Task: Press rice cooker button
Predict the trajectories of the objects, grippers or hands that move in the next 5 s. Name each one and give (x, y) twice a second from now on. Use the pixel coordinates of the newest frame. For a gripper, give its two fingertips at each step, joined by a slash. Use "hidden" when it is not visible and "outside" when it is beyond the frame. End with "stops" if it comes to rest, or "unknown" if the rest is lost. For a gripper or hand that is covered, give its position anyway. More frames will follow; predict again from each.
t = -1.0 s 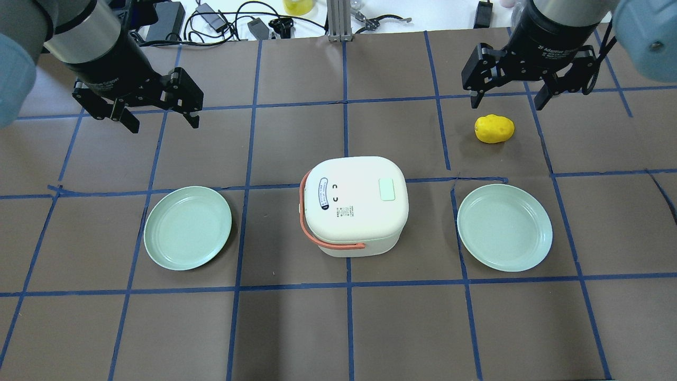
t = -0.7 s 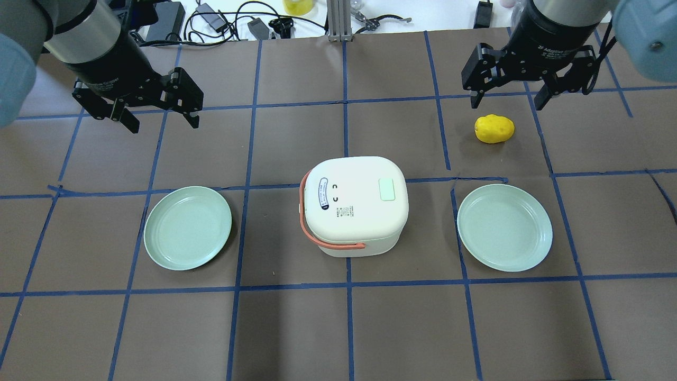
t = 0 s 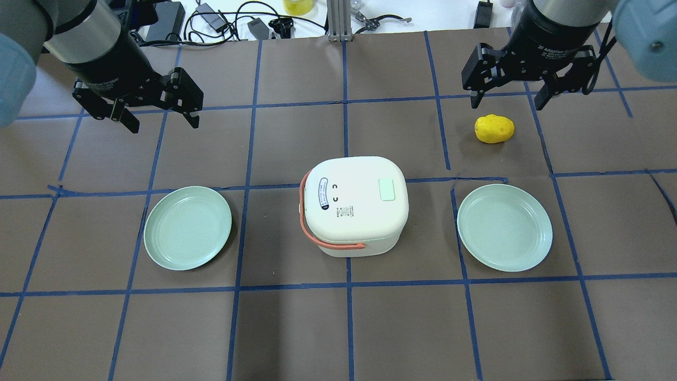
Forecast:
robot's right gripper: (476, 103)/(535, 105) (476, 102)/(535, 104) (475, 97)/(534, 98) (474, 91)/(533, 92) (456, 100)/(500, 103) (431, 137)/(434, 137) (411, 161)/(411, 161) (396, 174)/(396, 174) (388, 181)/(388, 181) stops

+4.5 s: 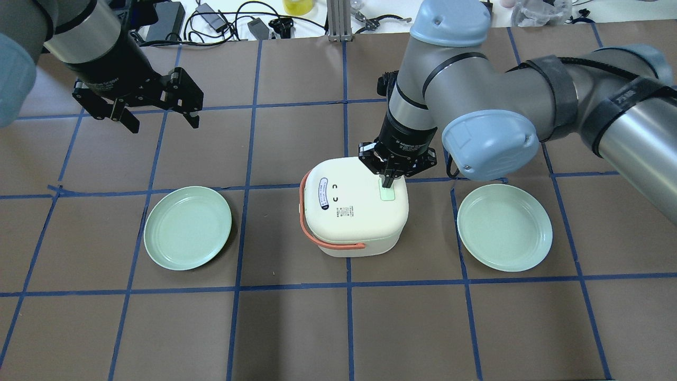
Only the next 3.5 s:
white rice cooker lid: (355, 199) (355, 198) (355, 197) (348, 188) (309, 178) stops
robot's right gripper: (387, 183)/(387, 183) (387, 185)/(387, 185) (387, 184)/(387, 184) (376, 145)/(397, 149) (392, 95)/(448, 103) (461, 76)/(519, 82) (482, 88)/(541, 92) (481, 97)/(540, 102)

